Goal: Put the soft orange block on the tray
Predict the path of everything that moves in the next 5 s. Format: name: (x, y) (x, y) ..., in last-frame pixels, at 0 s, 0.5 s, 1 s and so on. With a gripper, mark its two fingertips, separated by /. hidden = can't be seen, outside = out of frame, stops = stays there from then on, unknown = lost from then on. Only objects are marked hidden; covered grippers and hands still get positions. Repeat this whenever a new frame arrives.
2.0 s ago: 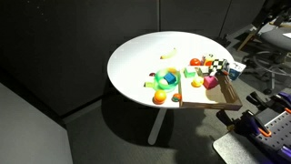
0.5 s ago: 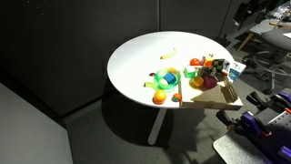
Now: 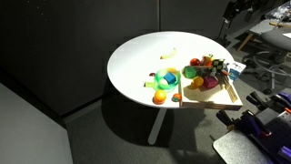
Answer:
gripper: (246, 22)/(228, 28) (243, 23)/(227, 29) (242, 26)/(226, 31) (239, 30)/(224, 34) (239, 30)/(224, 34) (233, 33)/(219, 36) (228, 36)/(214, 38) (226, 40)/(212, 42) (223, 45)/(209, 46) (221, 48)/(207, 50) (218, 51)/(204, 53)

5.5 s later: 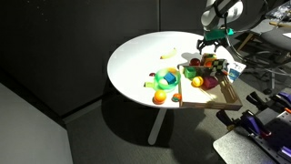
soft orange block: (208, 61) (208, 61) (209, 61) (209, 61) (210, 61) (212, 61) (212, 60) (210, 55) (209, 51) (214, 52) (216, 56)
gripper: (214, 52)/(201, 54) (214, 53)/(201, 55) (215, 53)/(202, 55) (216, 54)/(203, 56) (217, 55)/(204, 57) (217, 55)/(206, 58) (215, 55)/(208, 56) (212, 51)/(207, 52) (210, 46)/(206, 47) (215, 46)/(210, 48) (217, 51)/(212, 53)

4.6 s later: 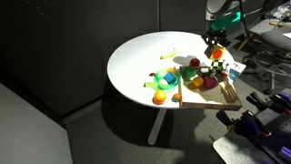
soft orange block: (215, 52) (217, 57) (219, 61) (218, 64) (217, 67) (226, 67) (227, 69) (223, 70) (214, 78) (202, 87) (201, 87)
white and blue picture cube: (235, 71) (236, 71) (241, 71) (225, 115) (204, 158) (198, 160) stops
black and white checkered cube: (218, 68) (220, 73) (224, 75) (225, 76) (225, 79) (231, 82) (234, 83) (234, 83) (232, 81) stops
pink block: (210, 82) (211, 83) (215, 84) (217, 86) (218, 90) (218, 91) stops
yellow lemon: (198, 82) (199, 82) (201, 81) (203, 81) (204, 80) (204, 80) (205, 80) (207, 80) (206, 79) (204, 76) (207, 76)
green block: (190, 72) (191, 72) (194, 71) (196, 70) (197, 70) (198, 70) (200, 71) (201, 71) stops
small grey block: (204, 72) (205, 72) (208, 72) (210, 73) (211, 74) (213, 74) (214, 75) (216, 75) stops
gripper: (215, 47)/(211, 49) (217, 52)/(213, 54) (218, 55)/(214, 58) (217, 59)/(214, 62) (215, 61)/(212, 64) (220, 62)/(213, 67) (226, 62)/(215, 70) (228, 60)/(216, 66) (233, 55)/(220, 60) (239, 48)/(224, 53) (251, 44)/(235, 49)

